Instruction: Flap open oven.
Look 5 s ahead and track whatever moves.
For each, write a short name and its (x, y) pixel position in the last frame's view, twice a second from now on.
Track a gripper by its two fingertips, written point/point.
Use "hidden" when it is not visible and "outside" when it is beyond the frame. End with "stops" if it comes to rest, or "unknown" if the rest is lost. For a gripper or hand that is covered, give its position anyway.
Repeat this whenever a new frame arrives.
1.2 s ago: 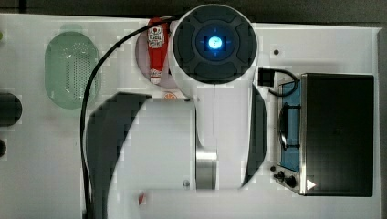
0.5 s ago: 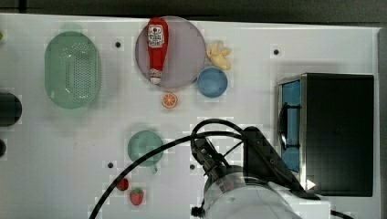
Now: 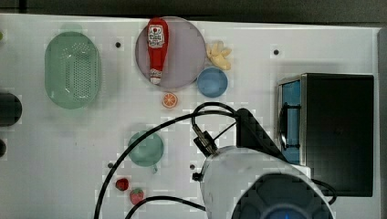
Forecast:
blue oven door with black handle: (290, 125) (290, 125) (290, 125) (290, 125) (290, 125) (290, 125) (290, 125) (290, 125) (277, 125) (264, 125) (262, 124)
gripper: (223, 169)/(213, 155) (244, 165)/(234, 154) (278, 149)/(266, 144) (297, 141)/(285, 138) (306, 133)/(295, 131) (300, 133)/(290, 131) (300, 132)/(290, 131) (297, 129)/(287, 130) (277, 127)/(267, 127) (249, 126)/(242, 127) (238, 129)/(232, 130)

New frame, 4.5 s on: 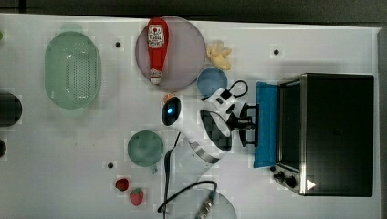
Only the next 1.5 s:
blue oven door with black handle: (264, 125) (262, 124) (259, 124) (256, 124)
gripper: (250, 126)/(242, 127) (238, 129)/(232, 130) (236, 129)/(230, 130) (223, 124)/(215, 120)

